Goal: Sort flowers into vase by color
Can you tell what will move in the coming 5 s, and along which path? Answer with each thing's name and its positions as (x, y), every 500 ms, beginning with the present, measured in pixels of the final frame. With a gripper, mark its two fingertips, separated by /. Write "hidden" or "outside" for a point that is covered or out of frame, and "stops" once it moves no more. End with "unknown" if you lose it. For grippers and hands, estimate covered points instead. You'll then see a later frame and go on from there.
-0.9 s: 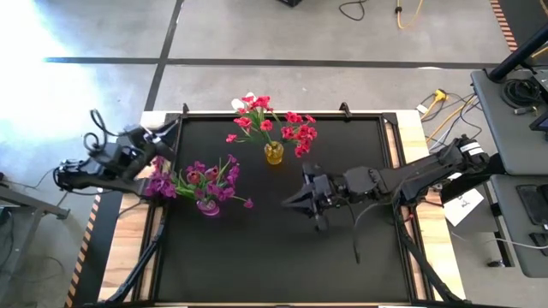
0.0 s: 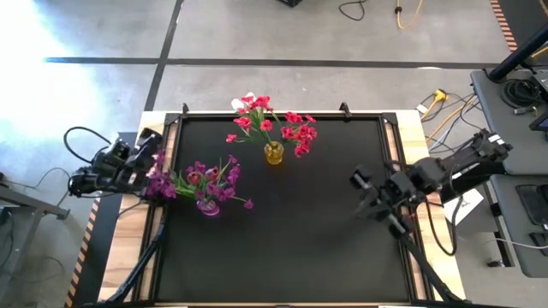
left gripper: (152, 169)/(151, 167) (140, 195)/(138, 193) (128, 221)/(126, 220) (172, 205)/(171, 203) (191, 205)/(190, 203) stops
right gripper: (355, 214)/(357, 216) (376, 212)/(378, 214) (396, 210)/(398, 212) (395, 210)/(397, 211) (387, 204)/(388, 207) (358, 195)/(358, 197) (348, 199)/(348, 201) (352, 203)/(353, 206) (352, 191)/(352, 193) (347, 181)/(347, 183) (346, 180)/(346, 182)

